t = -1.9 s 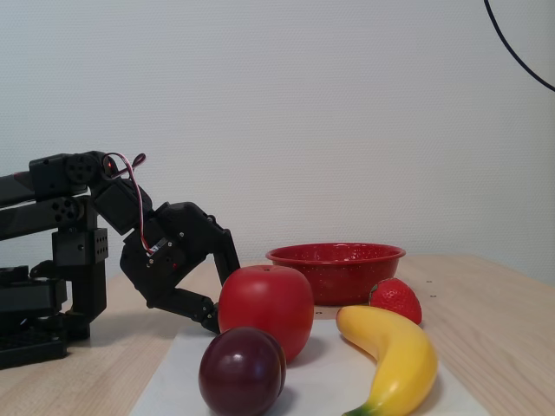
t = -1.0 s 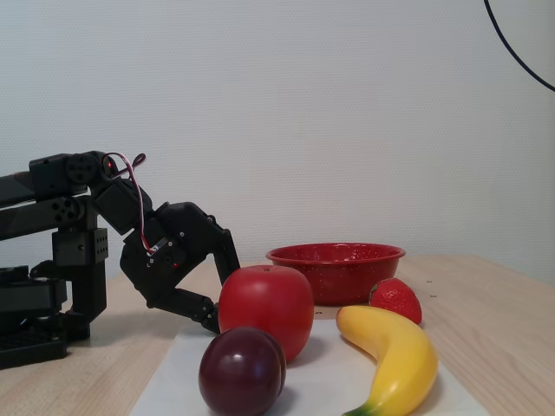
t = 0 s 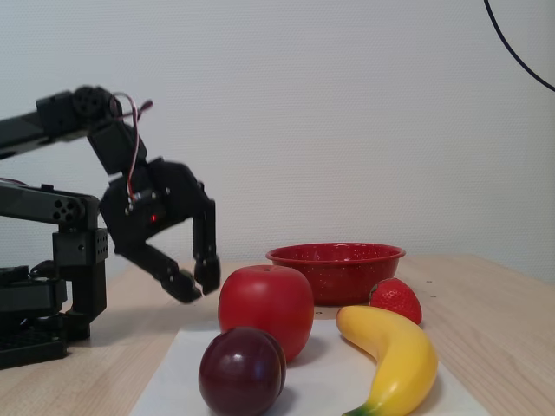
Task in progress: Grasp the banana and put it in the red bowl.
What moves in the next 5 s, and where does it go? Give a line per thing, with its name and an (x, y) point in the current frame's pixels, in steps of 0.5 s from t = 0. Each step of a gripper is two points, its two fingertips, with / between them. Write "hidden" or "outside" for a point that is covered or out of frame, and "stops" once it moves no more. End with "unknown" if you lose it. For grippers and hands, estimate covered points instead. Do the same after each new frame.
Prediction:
black robot gripper: (197, 299)/(206, 293) (199, 248)/(209, 243) (233, 211)/(243, 207) (274, 196)/(286, 191) (303, 228)/(326, 222) (330, 266)/(368, 258) (333, 303)/(414, 285) (330, 338)/(437, 316) (341, 354)/(447, 329) (347, 365)/(446, 341) (352, 369)/(439, 348)

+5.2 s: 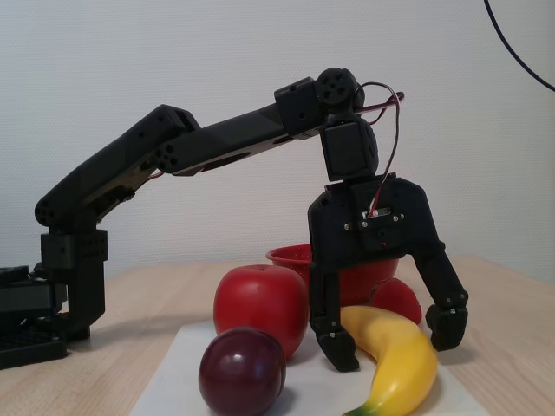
yellow banana: (395, 357) (377, 360) (362, 361) (356, 344) (357, 304) (351, 177) (343, 163) (324, 193) (312, 216) (326, 251) (324, 248)
black robot gripper: (355, 369)/(437, 349) (353, 363)/(423, 352) (347, 357)/(411, 354) (345, 339)/(410, 336) (355, 299)/(418, 290) (342, 187)/(401, 161) (330, 178)/(372, 148) (309, 206)/(339, 182) (301, 229)/(323, 206) (304, 242)/(330, 222) (306, 204)/(323, 191)

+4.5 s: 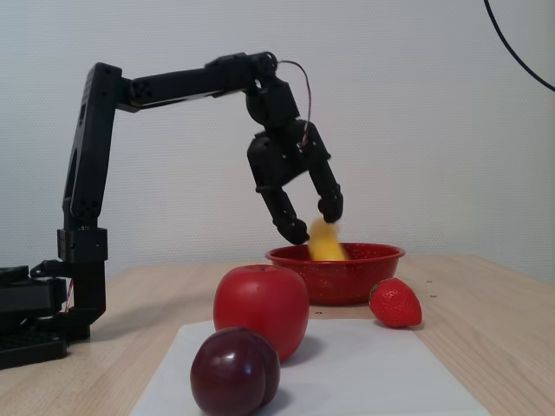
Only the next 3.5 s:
black robot gripper: (304, 242)/(330, 222) (306, 204)/(323, 191) (308, 167)/(316, 160) (281, 165)/(290, 156) (267, 217)/(276, 208) (276, 272)/(286, 263) (273, 292)/(284, 281) (236, 325)/(245, 315)

